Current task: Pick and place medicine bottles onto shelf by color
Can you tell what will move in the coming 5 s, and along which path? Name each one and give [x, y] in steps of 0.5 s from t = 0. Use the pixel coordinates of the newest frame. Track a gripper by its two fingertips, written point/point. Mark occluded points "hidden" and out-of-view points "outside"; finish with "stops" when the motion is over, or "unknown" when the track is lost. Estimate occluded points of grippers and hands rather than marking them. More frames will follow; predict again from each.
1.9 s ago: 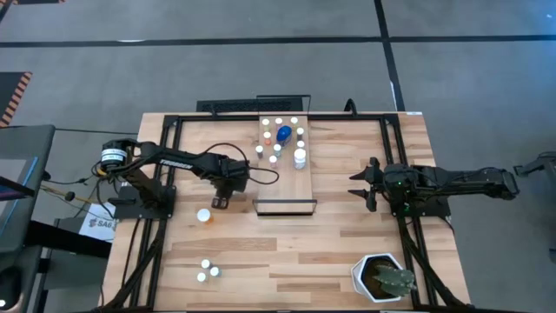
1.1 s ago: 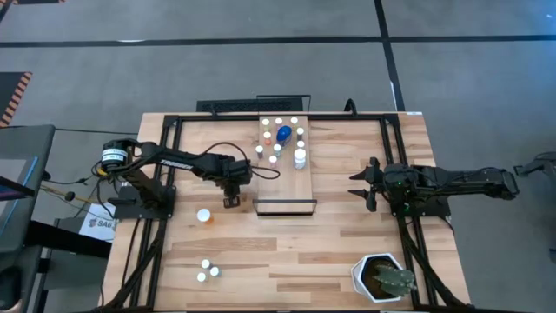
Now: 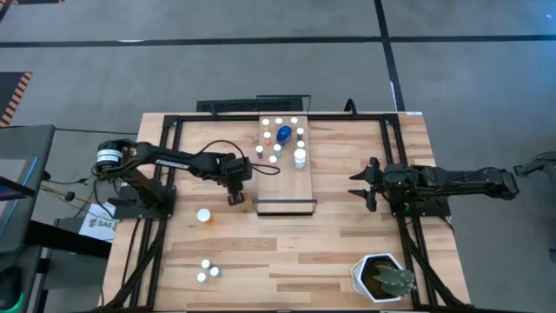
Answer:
robot's left gripper: [241, 181]/[242, 186] [253, 161]/[255, 165] [260, 156]/[263, 160] [251, 154]/[254, 158] [258, 157]/[260, 161] [263, 159]/[266, 163] stops

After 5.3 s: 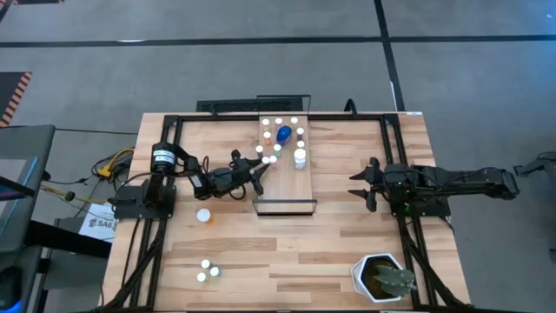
robot's left gripper: [267, 159]/[269, 163] [267, 160]/[269, 164] [267, 160]/[269, 164] [265, 159]/[270, 165] [259, 163]/[263, 169] [245, 162]/[249, 169] [234, 160]/[239, 167] [224, 191]/[229, 197] [206, 211]/[218, 217] [197, 211]/[211, 218] [199, 212]/[212, 220]

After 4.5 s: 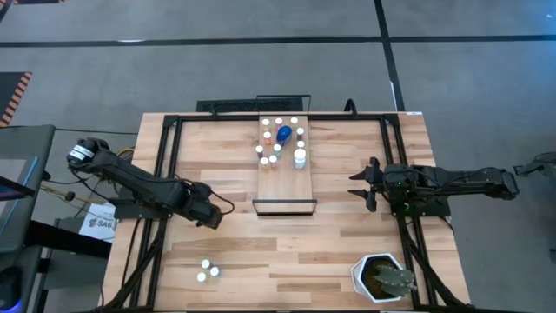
robot's left gripper: [197, 211]/[211, 218] [199, 212]/[212, 220] [201, 215]/[209, 221] [211, 202]/[219, 208] [223, 181]/[230, 188] [243, 168]/[249, 177] [254, 170]/[260, 179] [260, 174]/[265, 183] [265, 172]/[269, 182] [268, 172]/[270, 182] [274, 173]/[274, 183]

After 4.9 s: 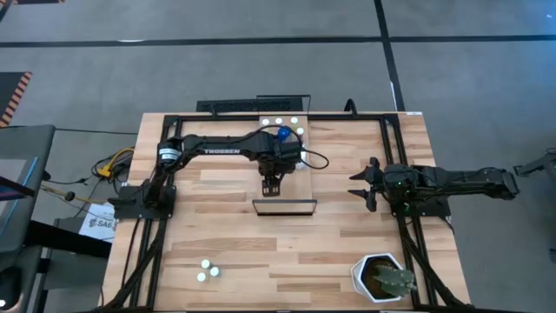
robot's left gripper: [272, 173]/[273, 183] [280, 171]/[278, 181] [281, 169]/[278, 179] [282, 167]/[278, 177] [283, 166]/[279, 176] [283, 166]/[279, 176] [281, 167]/[277, 177] [282, 165]/[278, 175] [287, 163]/[282, 174] [266, 165]/[264, 178] [213, 197]/[220, 207]

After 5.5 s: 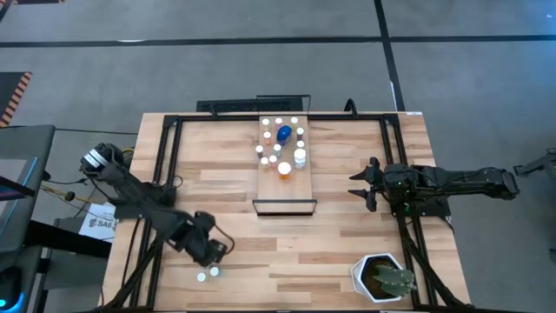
robot's left gripper: [203, 242]/[214, 248] [197, 259]/[210, 264] [197, 259]/[210, 263] [198, 259]/[211, 263] [201, 260]/[211, 264] [204, 262]/[211, 264] [202, 263]/[210, 266] [203, 264]/[208, 267] [203, 254]/[209, 257] [216, 205]/[221, 209] [231, 177]/[235, 180]

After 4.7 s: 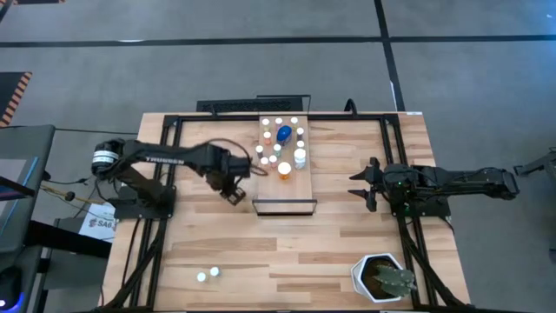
robot's left gripper: [223, 191]/[227, 195] [237, 173]/[242, 176] [255, 169]/[259, 173] [263, 173]/[267, 177] [262, 173]/[266, 177] [260, 175]/[263, 179] [262, 172]/[266, 177] [262, 167]/[267, 173] [240, 163]/[245, 171] [206, 205]/[214, 210] [198, 257]/[206, 260]

